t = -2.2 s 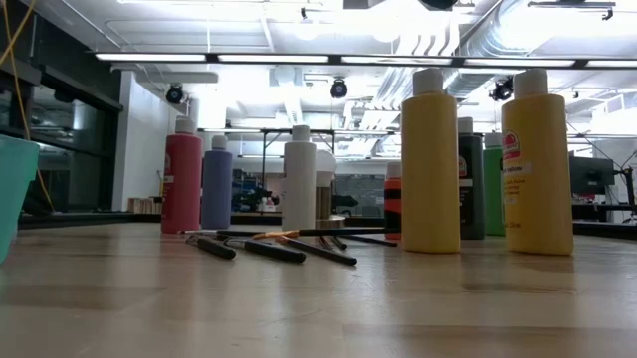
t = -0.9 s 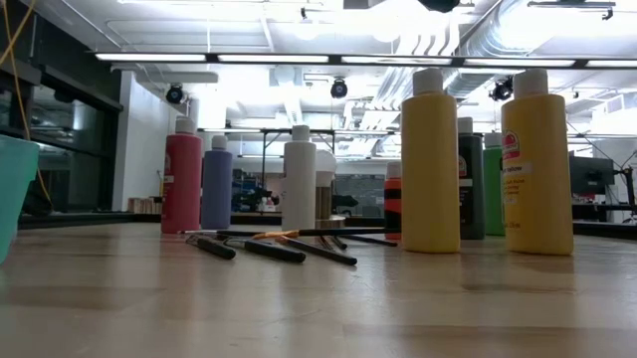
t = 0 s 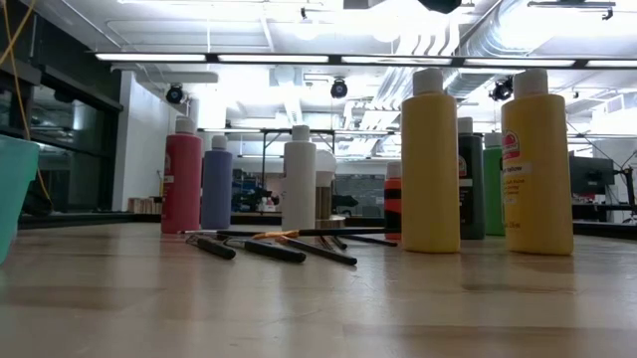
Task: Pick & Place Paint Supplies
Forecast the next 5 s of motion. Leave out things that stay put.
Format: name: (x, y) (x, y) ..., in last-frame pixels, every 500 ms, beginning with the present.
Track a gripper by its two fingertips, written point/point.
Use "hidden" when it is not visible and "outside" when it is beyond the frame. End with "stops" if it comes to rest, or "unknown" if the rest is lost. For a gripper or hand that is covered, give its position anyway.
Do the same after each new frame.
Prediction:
small orange paint bottle: (396, 202) (396, 202) (396, 202) (396, 202) (396, 202) (396, 202) (396, 202) (396, 202) (396, 202) (395, 202) (380, 147)
robot's right gripper: outside outside outside outside (384, 26)/(389, 57) (405, 99)/(397, 107) (420, 158)/(413, 162) (410, 173)/(405, 175) (404, 200)/(399, 199) (392, 201)/(390, 201) (391, 196)/(391, 198)

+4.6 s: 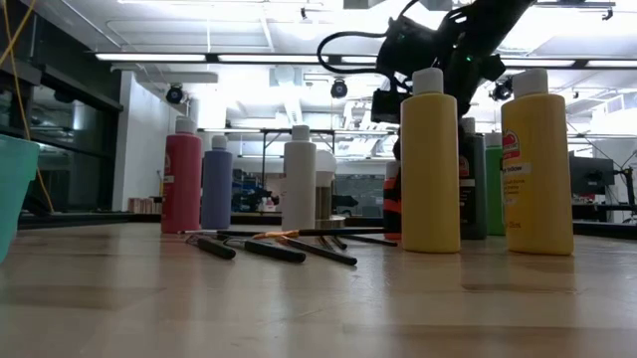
small orange paint bottle: (395, 202) (376, 133) (360, 78) hidden hidden hidden hidden hidden hidden hidden hidden
robot's right gripper: (392, 201)/(390, 201) (387, 181)/(388, 184) (352, 36)/(350, 52) outside outside outside outside outside outside outside outside

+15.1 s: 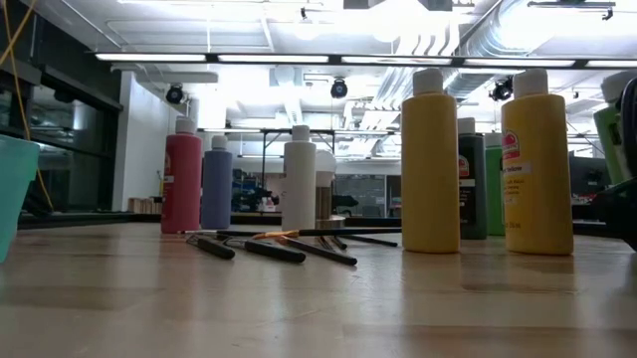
light green paint bottle: (627, 157) (625, 164) (597, 220) (548, 222) (560, 223) (564, 223) (549, 222) (577, 223) (612, 213) hidden hidden
robot's right gripper: outside outside outside outside (595, 82)/(630, 88) (557, 151)/(625, 157) (535, 203)/(601, 214) (544, 239)/(610, 246) (594, 247)/(628, 248) (555, 152)/(581, 158) outside/(474, 2)

